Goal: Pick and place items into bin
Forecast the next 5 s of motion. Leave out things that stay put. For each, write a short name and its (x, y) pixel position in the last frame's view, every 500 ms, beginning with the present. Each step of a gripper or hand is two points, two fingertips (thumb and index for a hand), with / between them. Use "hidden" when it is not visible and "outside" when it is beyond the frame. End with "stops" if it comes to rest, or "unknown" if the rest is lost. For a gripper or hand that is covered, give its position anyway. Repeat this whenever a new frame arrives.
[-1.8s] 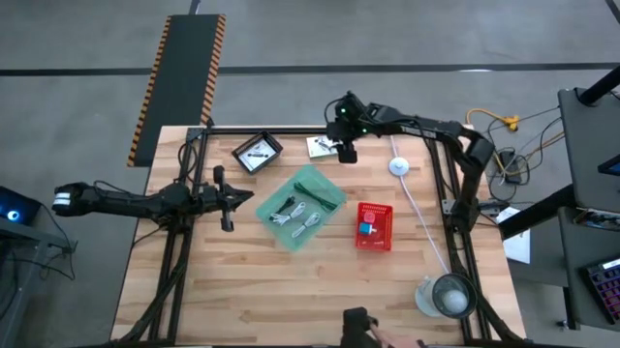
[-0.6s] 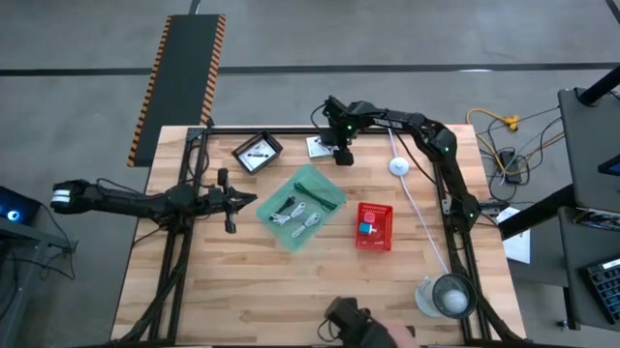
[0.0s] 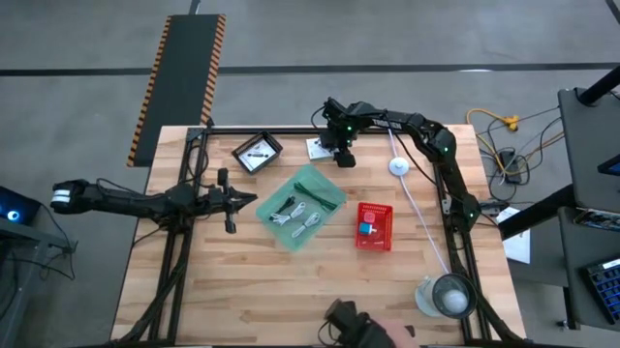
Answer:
small white product box: (324, 148) (333, 154) (335, 154) (335, 154) (336, 151) (338, 148) (340, 150) (352, 161) stops
operator's hand: (366, 333)/(374, 320) (378, 336)/(386, 325) (375, 339)/(383, 328) (373, 341)/(381, 330) (373, 343)/(380, 333) (376, 345)/(382, 336) (380, 346)/(387, 339) outside outside (378, 338)/(384, 326) (382, 337)/(389, 324)
robot's right gripper: (333, 162)/(331, 153) (344, 165)/(343, 159) (347, 166)/(347, 160) (347, 164)/(347, 163) (348, 160)/(348, 160) (346, 155)/(346, 155) (348, 157)/(348, 157) (358, 173)/(358, 173) (358, 174)/(358, 172) (344, 160)/(344, 152) (345, 151)/(346, 142)

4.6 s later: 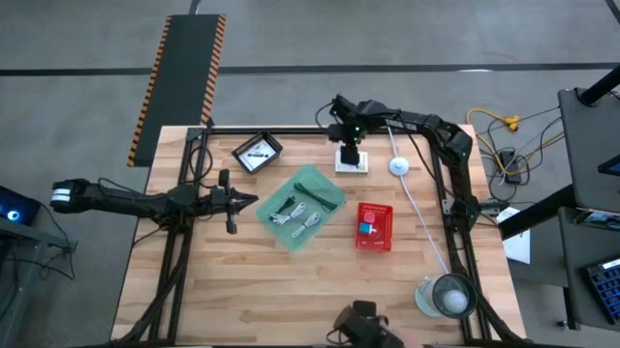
small white product box: (352, 161) (352, 161) (352, 161) (352, 162) (353, 163) (351, 159) (337, 153) (315, 158) (301, 160) stops
operator's hand: (378, 338)/(384, 326) (383, 336)/(390, 324) (388, 334)/(396, 322) (390, 334)/(399, 323) (390, 336)/(399, 325) (385, 341)/(392, 331) outside outside outside outside outside
robot's left gripper: (258, 197)/(258, 197) (258, 197)/(258, 197) (258, 197)/(258, 197) (258, 197)/(258, 197) (258, 197)/(258, 197) (258, 197)/(258, 197) (258, 196)/(258, 196) (263, 178)/(265, 184) (277, 164)/(285, 173) (276, 156)/(286, 163) (278, 153)/(288, 159)
robot's right gripper: (342, 154)/(342, 145) (345, 152)/(346, 144) (350, 157)/(350, 149) (350, 160)/(351, 152) (351, 158)/(351, 158) (350, 150)/(350, 150) (337, 142)/(337, 142) (306, 147)/(306, 147) (300, 146)/(300, 146) stops

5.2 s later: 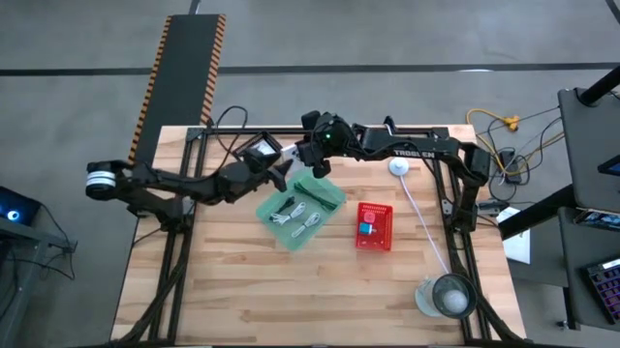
small white product box: (295, 158) (295, 157) (295, 157) (295, 155) (289, 155) (275, 153) (262, 151) stops
robot's left gripper: (282, 153)/(291, 159) (287, 152)/(296, 159) (291, 157)/(295, 161) (293, 159)/(294, 160) (278, 161)/(279, 163) (257, 154)/(257, 155) (253, 150)/(253, 151) (255, 152)/(254, 154) (255, 144)/(252, 152) (246, 133)/(248, 145) (274, 159)/(276, 169)
robot's right gripper: (296, 144)/(296, 144) (297, 145)/(297, 145) (297, 145)/(297, 145) (300, 140)/(300, 139) (312, 133)/(313, 121) (323, 134)/(324, 123) (322, 136)/(323, 126) (323, 136)/(324, 126) (323, 136)/(324, 127) (324, 137)/(325, 127) (321, 145)/(322, 137)

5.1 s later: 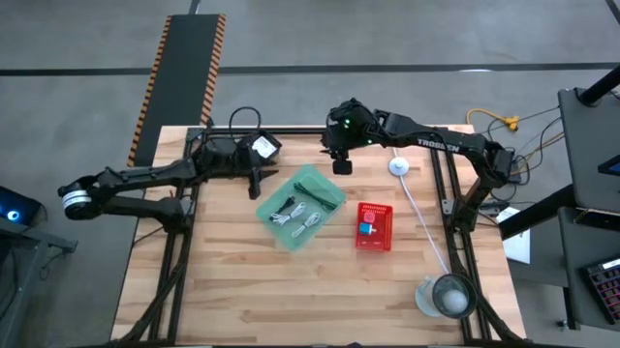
robot's left gripper: (276, 162)/(278, 169) (273, 176)/(273, 176) (258, 181)/(258, 181) (254, 198)/(254, 198) (245, 204)/(245, 204) (245, 202)/(245, 202) (245, 203)/(245, 203) stops
robot's right gripper: (321, 150)/(321, 142) (326, 154)/(327, 149) (334, 159)/(334, 156) (333, 165)/(334, 161) (336, 170)/(336, 167) (359, 196)/(359, 193) (377, 214)/(376, 211) (389, 217)/(389, 214) (397, 205)/(398, 203) (397, 205)/(397, 203) (395, 195)/(395, 194)

